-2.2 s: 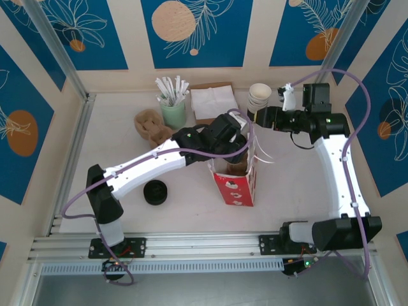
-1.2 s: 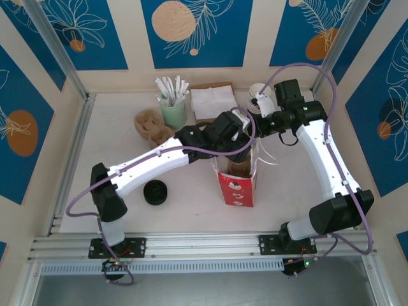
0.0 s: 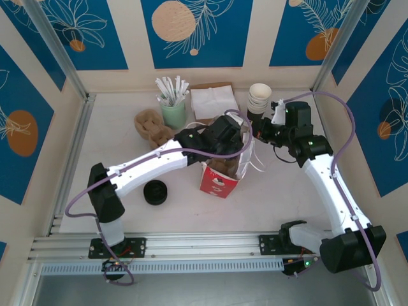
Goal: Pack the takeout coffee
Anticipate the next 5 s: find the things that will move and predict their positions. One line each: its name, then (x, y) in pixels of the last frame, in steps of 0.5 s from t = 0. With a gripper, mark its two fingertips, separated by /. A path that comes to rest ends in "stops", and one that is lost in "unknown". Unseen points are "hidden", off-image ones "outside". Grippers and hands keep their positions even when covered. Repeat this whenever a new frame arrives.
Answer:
red paper bag: (226, 158) (224, 161) (225, 163) (225, 164) (225, 165) (223, 157) (221, 152) stops
green coffee cup with black lid: (228, 148) (226, 149) (224, 152) (226, 153) (226, 154) (223, 147) (221, 147) (220, 147) (220, 147) stops
brown pulp cup carrier: (228, 158) (226, 161) (226, 165) (226, 166) (226, 168) (222, 161) (221, 156) stops
robot's left gripper: (219, 135)/(236, 144) (217, 137)/(233, 146) (215, 140)/(231, 149) (217, 141)/(233, 150) (219, 142)/(234, 151) (217, 134)/(233, 143) (211, 132)/(227, 141) stops
robot's right gripper: (250, 127)/(250, 127) (248, 131)/(248, 131) (245, 134)/(246, 134) (249, 134)/(249, 134) (250, 136)/(250, 136) (240, 124)/(240, 124) (236, 120)/(237, 120) stops

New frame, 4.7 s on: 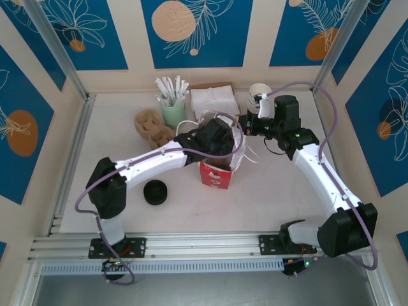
robot's right gripper: (236, 121)/(236, 121) (236, 121)/(236, 121) (236, 122)/(236, 122) (236, 122)/(236, 122) (236, 122)/(236, 122) (236, 123)/(236, 123) (237, 125)/(238, 125) (239, 125)/(241, 125) (243, 123)/(250, 124) (247, 122)/(254, 124) (240, 126)/(247, 127)

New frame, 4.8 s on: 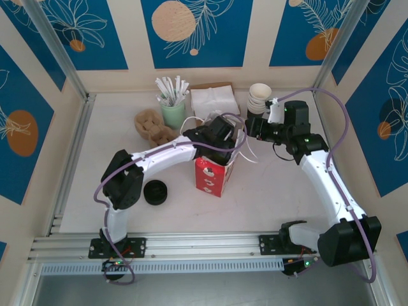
green coffee cup with black lid: (215, 154) (215, 153) (216, 151) (217, 150) (215, 150) (210, 152) (207, 150) (205, 146) stops
brown pulp cup carrier: hidden (215, 162) (216, 161) (217, 161) (217, 161) (213, 163) (211, 162) (210, 161) (209, 160) stops
robot's left gripper: (215, 140)/(231, 148) (211, 139)/(231, 149) (212, 135)/(233, 145) (214, 132)/(235, 142) (216, 124)/(238, 134) (197, 95)/(223, 101) (174, 91)/(200, 92) (171, 93)/(197, 94) (160, 93)/(186, 91) (143, 92)/(167, 89) (158, 88)/(175, 89)
robot's right gripper: (243, 125)/(250, 126) (238, 129)/(244, 130) (240, 131)/(243, 132) (242, 129)/(243, 130) (242, 128)/(242, 128) (232, 128)/(233, 128) (227, 124)/(228, 124) (227, 123)/(227, 123) (225, 122)/(225, 123) (218, 122)/(222, 123) (219, 98)/(227, 100)

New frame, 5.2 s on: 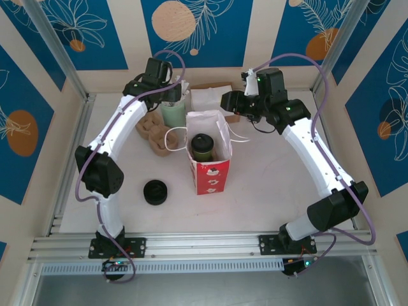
white paper-wrapped straw: (168, 99) (168, 99) (168, 99) (166, 94) (166, 88) (183, 105) (197, 133) (201, 153) hidden hidden hidden
robot's left gripper: (159, 90)/(175, 91) (165, 96)/(172, 96) (167, 96)/(170, 96) (166, 88)/(166, 88) (159, 68)/(160, 68) (176, 89)/(176, 89) (201, 125)/(201, 125) (201, 144)/(204, 147) (184, 130)/(196, 143) (168, 132)/(186, 149) (163, 133)/(183, 148)
robot's right gripper: (221, 101)/(229, 103) (232, 106)/(240, 108) (232, 106)/(240, 108) (236, 106)/(244, 108) (243, 101)/(251, 104) (245, 102)/(253, 104) (245, 102)/(253, 104) (243, 102)/(252, 105) (223, 94)/(233, 96) (215, 87)/(225, 87) (209, 95)/(219, 94)

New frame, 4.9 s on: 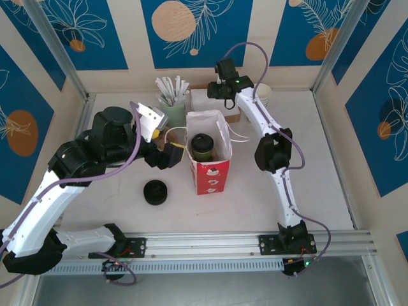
white paper napkin: (214, 102) (214, 102) (214, 102) (214, 102) (213, 102) (213, 101) (212, 100) (214, 87) (215, 52) (213, 49) (210, 98)
robot's right gripper: (211, 92)/(221, 92) (207, 101)/(218, 100) (212, 101)/(224, 99) (211, 105)/(226, 103) (212, 106)/(225, 104) (214, 105)/(222, 104) (214, 102)/(220, 101) (217, 86)/(218, 86) (221, 52)/(221, 52) (227, 49)/(228, 49) (223, 96)/(223, 96)

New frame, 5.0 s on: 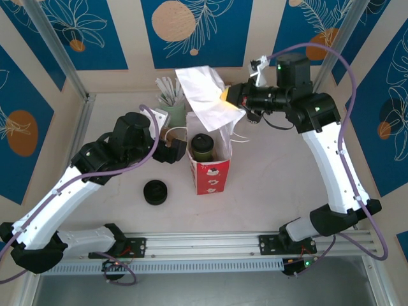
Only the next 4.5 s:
white paper napkin: (210, 98) (201, 124) (198, 136) (201, 140) (202, 140) stops
robot's left gripper: (158, 132)/(183, 143) (155, 131)/(180, 142) (150, 133)/(175, 144) (148, 136)/(173, 147) (148, 136)/(173, 147) (148, 135)/(173, 145) (124, 134)/(151, 135) (102, 151)/(126, 146) (108, 152)/(131, 150) (118, 148)/(140, 148)
robot's right gripper: (223, 96)/(223, 97) (213, 122)/(213, 122) (207, 138)/(208, 138) (211, 145)/(212, 145) (202, 133)/(213, 134) (199, 126)/(209, 127) (239, 110)/(253, 112) (271, 142)/(293, 149) (267, 146)/(288, 149) (261, 145)/(281, 145)

